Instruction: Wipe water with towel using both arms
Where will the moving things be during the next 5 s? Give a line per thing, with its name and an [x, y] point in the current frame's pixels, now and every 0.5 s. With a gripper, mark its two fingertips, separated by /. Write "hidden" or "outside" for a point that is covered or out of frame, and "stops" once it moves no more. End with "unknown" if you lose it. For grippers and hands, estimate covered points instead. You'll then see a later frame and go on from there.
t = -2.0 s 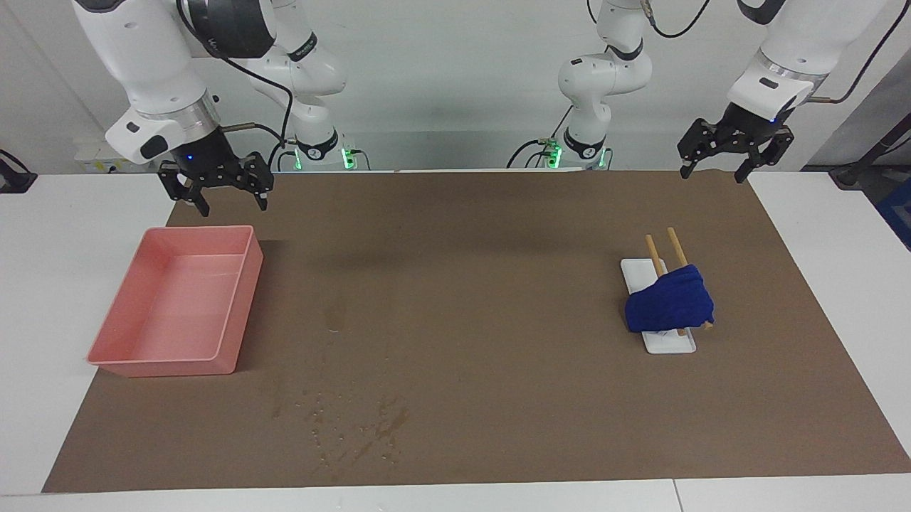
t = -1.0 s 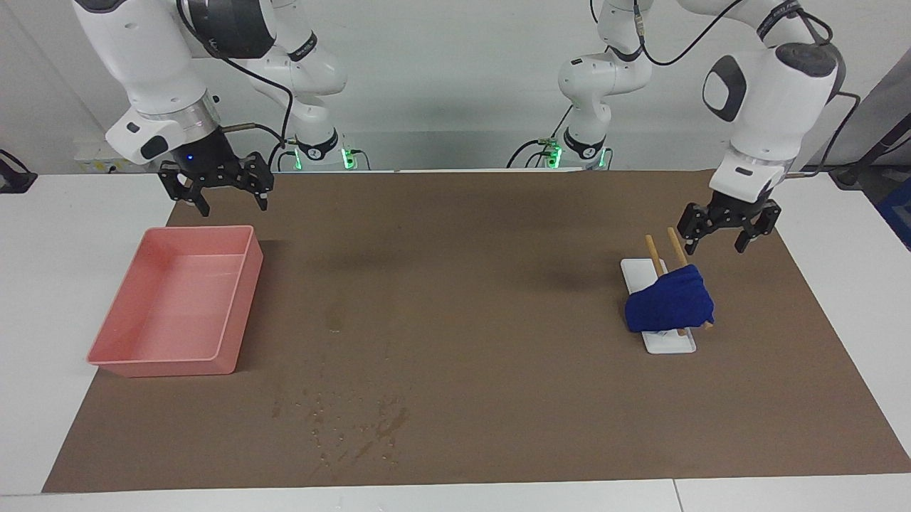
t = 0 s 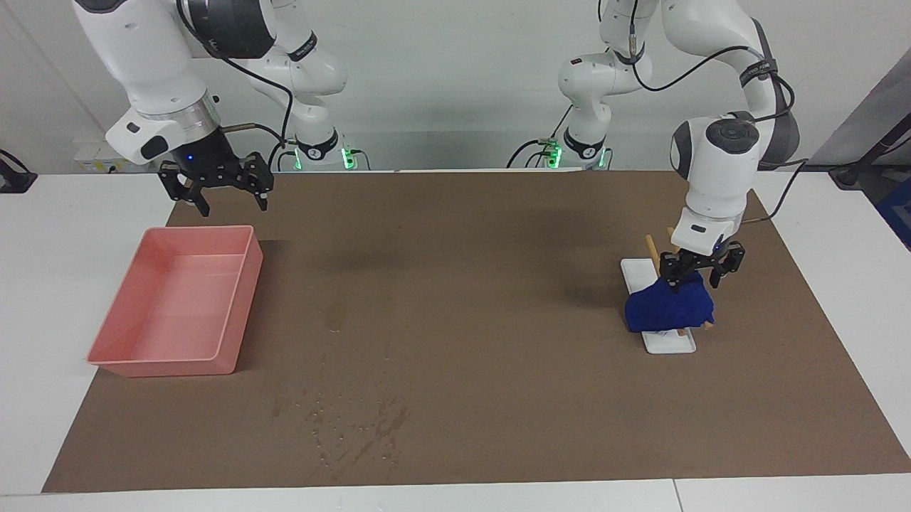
blue towel: [670, 303] [669, 304] [673, 299] [636, 265] [544, 248] [472, 241] [423, 229] [407, 221] [408, 217] stops
robot's left gripper: [683, 292]/[713, 287] [696, 291]/[701, 290] [694, 284]/[697, 284] [666, 246]/[667, 245] [569, 227]/[568, 225] [482, 216]/[481, 214] [423, 195]/[421, 193] [419, 194]/[418, 192] stops
robot's right gripper: [209, 212]/[263, 207] [209, 212]/[263, 207] [210, 212]/[263, 207] [223, 212]/[275, 205] [294, 204]/[334, 202] [353, 199]/[365, 211] [399, 200]/[403, 218] [398, 193]/[406, 209] [397, 200]/[406, 209] stops

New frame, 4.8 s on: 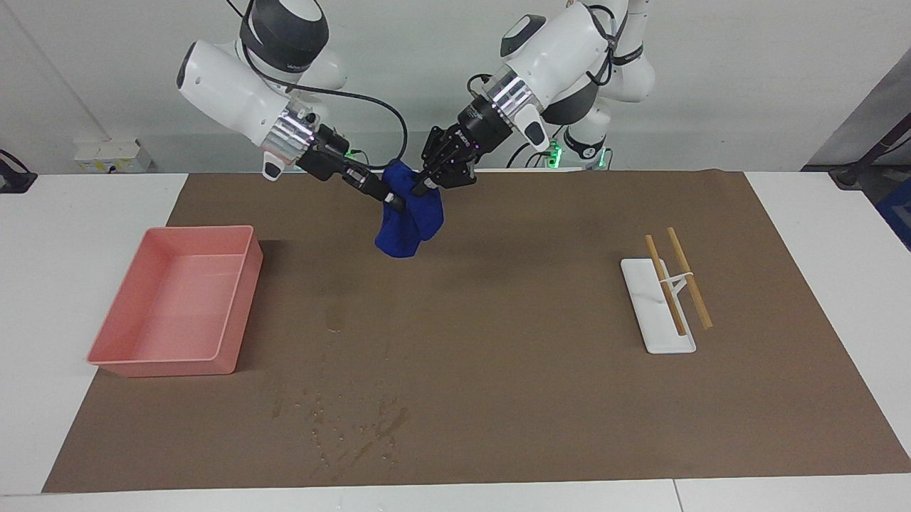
blue towel: [408, 213] [410, 213] [407, 213] [361, 239] [343, 260] [335, 297] [336, 309] [335, 324] [328, 344] [329, 350] [337, 328]
robot's left gripper: [415, 193]/[414, 191] [418, 195]/[412, 186] [468, 222]/[462, 201] [547, 240]/[568, 227] [614, 224]/[659, 222] [652, 196]/[698, 197] [663, 192]/[710, 195] [664, 180]/[711, 184] [667, 174]/[714, 179] [671, 170]/[719, 175] [676, 163]/[724, 168]
robot's right gripper: [402, 205]/[404, 206] [403, 204]/[405, 205] [393, 207]/[396, 208] [361, 219]/[365, 219] [338, 253]/[342, 252] [326, 307]/[330, 306] [327, 334]/[331, 334] [322, 358]/[326, 357] [308, 358]/[313, 357] [318, 358]/[322, 357] [330, 332]/[334, 332]

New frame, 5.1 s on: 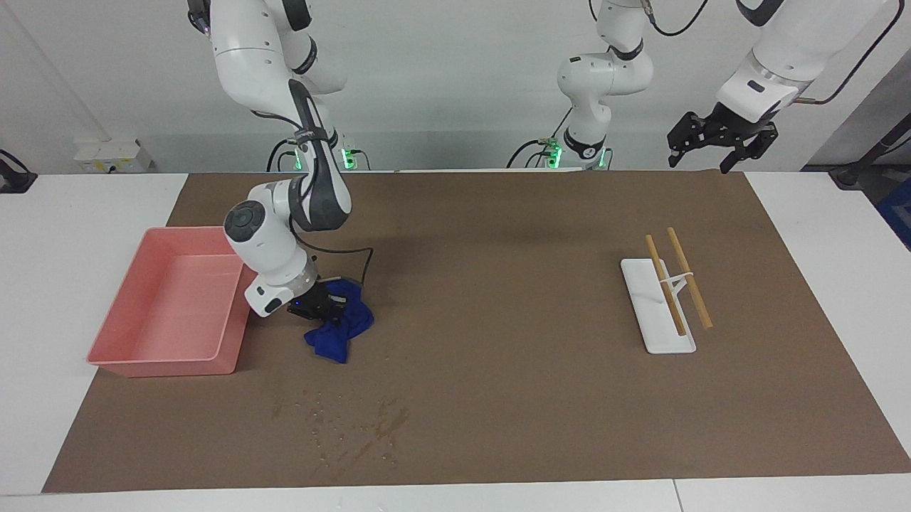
blue towel: [339, 320] [339, 294] [338, 270] [303, 250] [215, 223] [201, 264] [196, 294] [204, 306] stops
robot's right gripper: [331, 324]/[335, 324] [331, 284]/[335, 284] [322, 254]/[326, 254] [262, 210]/[267, 210] [168, 203]/[173, 202] [172, 260]/[177, 258] [154, 264]/[188, 254] [194, 223]/[248, 213] [228, 210]/[280, 202] [233, 207]/[285, 200] [219, 213]/[272, 206]

